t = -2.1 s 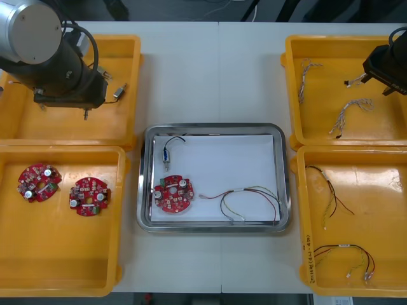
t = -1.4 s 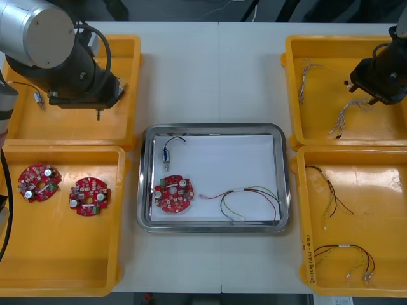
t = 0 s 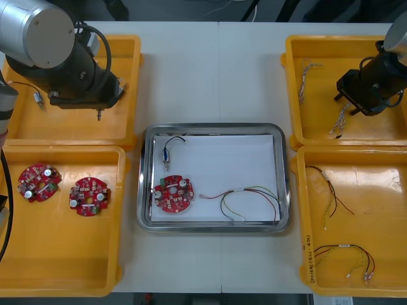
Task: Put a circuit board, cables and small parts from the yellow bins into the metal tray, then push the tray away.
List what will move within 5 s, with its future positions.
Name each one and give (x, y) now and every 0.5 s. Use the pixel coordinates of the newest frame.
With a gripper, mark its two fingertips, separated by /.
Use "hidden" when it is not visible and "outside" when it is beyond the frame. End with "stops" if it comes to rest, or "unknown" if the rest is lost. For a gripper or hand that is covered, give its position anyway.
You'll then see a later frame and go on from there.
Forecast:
white twisted cable: (348, 114) (348, 114) (350, 109) (357, 100) (337, 112) (318, 125) (299, 135) (279, 142) (259, 149) (247, 154) (247, 154)
robot's right gripper: (336, 102)/(349, 114) (337, 108)/(345, 116) (343, 110)/(343, 110) (364, 91)/(365, 92) (361, 68)/(361, 68) (313, 100)/(313, 100) (291, 136)/(291, 135) (272, 141)/(272, 141) (247, 144)/(247, 143) (244, 150)/(244, 150) (241, 153)/(241, 152)

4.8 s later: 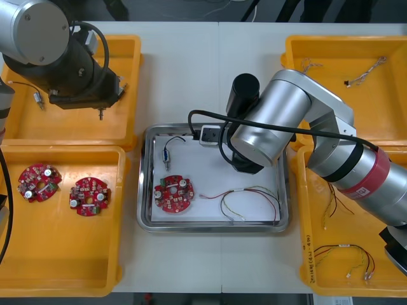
small motor with black lead: (102, 101) (103, 101) (103, 101) (103, 101) (103, 101) (108, 102) (125, 106) (148, 116) (168, 129) (180, 141) hidden
robot's left gripper: (107, 106)/(99, 106) (107, 106)/(100, 107) (107, 106)/(100, 107) (107, 106)/(100, 107) (107, 106)/(100, 106) (112, 106)/(104, 107) (127, 109)/(120, 110) (155, 121)/(147, 122) (174, 137)/(167, 139) (182, 144)/(175, 145) (183, 152)/(177, 153)
robot's right gripper: (243, 152)/(243, 151) (240, 156)/(240, 156) (236, 164)/(239, 145) (246, 158)/(249, 137) (256, 126)/(264, 103) (301, 102)/(317, 82) (355, 119)/(378, 107) (394, 147)/outside (396, 163)/outside (394, 180)/outside (393, 179)/outside

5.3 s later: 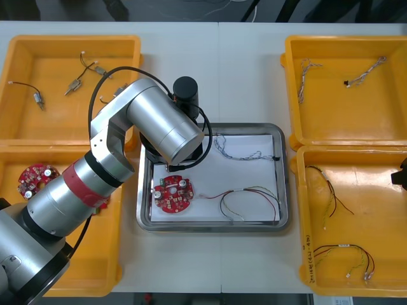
robot's left gripper: (184, 155)/(176, 156) (193, 151)/(174, 154) (192, 153)/(171, 156) (169, 148)/(147, 153) (125, 139)/(101, 144) (78, 125)/(54, 129) (33, 143)/(7, 148) (18, 152)/outside stops
robot's right gripper: (393, 179)/outside (393, 179)/outside (393, 179)/outside (391, 180)/outside (391, 178)/outside (354, 170)/(375, 161) (295, 179)/(310, 161) (249, 197)/(259, 175) (218, 233)/(224, 210) (216, 241)/(220, 218) (214, 238)/(217, 216)

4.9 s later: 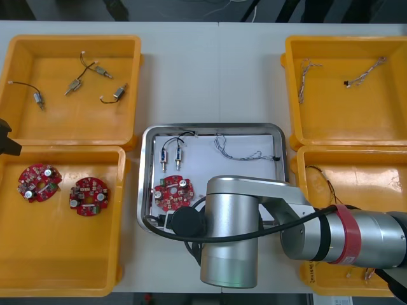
white twisted cable: (244, 152) (244, 152) (244, 152) (244, 152) (252, 156) (251, 155) (248, 150) (246, 139) (245, 125) (246, 110) (247, 96)
small motor with black lead: (180, 152) (180, 152) (180, 152) (180, 152) (188, 148) (187, 148) (183, 146) (181, 137) (182, 124) (185, 110) (187, 97)
metal tray: (214, 177) (214, 177) (214, 177) (214, 177) (217, 175) (215, 175) (213, 172) (213, 162) (214, 148) (217, 132) (219, 116)
round red circuit board: (173, 194) (173, 194) (173, 194) (173, 194) (177, 189) (176, 189) (173, 187) (173, 177) (174, 162) (177, 147) (181, 132)
small motor with black lead: (166, 154) (166, 154) (166, 154) (166, 154) (174, 148) (172, 148) (169, 147) (167, 138) (168, 126) (171, 112) (173, 99)
red, black and yellow cable: hidden (245, 199) (245, 199) (245, 199) (247, 201) (247, 201) (245, 196) (244, 184) (245, 168) (247, 152) (249, 136)
robot's right gripper: (214, 240)/(217, 218) (216, 239)/(219, 217) (212, 239)/(215, 217) (210, 238)/(213, 217) (210, 230)/(211, 223) (208, 229)/(209, 223) (208, 229)/(209, 222) (207, 214)/(208, 208) (211, 197)/(212, 192) (216, 178)/(216, 173) (217, 160)/(217, 155)

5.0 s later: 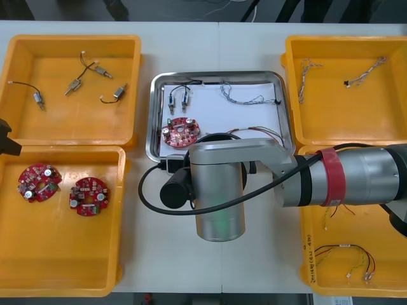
white twisted cable: (247, 96) (245, 86) (242, 74) (242, 65) (241, 56) (241, 52) (240, 48) stops
small motor with black lead: (187, 97) (186, 85) (184, 74) (184, 64) (184, 55) (184, 51) (184, 47) stops
metal tray: (219, 116) (218, 104) (214, 91) (214, 80) (213, 70) (213, 66) stops
round red circuit board: (181, 132) (179, 119) (177, 107) (176, 96) (176, 84) (176, 80) stops
small motor with black lead: (173, 99) (172, 87) (170, 76) (170, 66) (170, 56) (170, 52) (170, 49) stops
red, black and yellow cable: (249, 136) (246, 123) (243, 111) (241, 100) (240, 88) (239, 85) stops
robot's right gripper: (217, 160)/(217, 155) (215, 145)/(215, 140) (211, 132)/(211, 127) (211, 121)/(211, 116) (209, 105)/(209, 101) (209, 95)/(209, 91) (208, 99)/(209, 87) (210, 104)/(211, 84) (216, 111)/(217, 90) (221, 133)/(224, 111) (219, 139)/(231, 116)

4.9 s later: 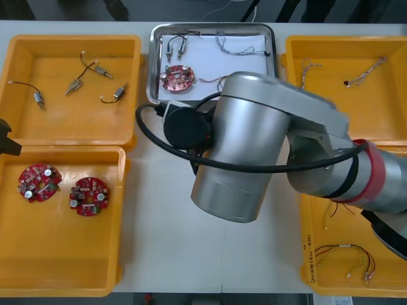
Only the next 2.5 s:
robot's right gripper: (219, 142)/(228, 119) (260, 128)/(281, 111) (321, 127)/(345, 119) (352, 139)/(376, 136) (374, 156)/(398, 155) (390, 165)/outside

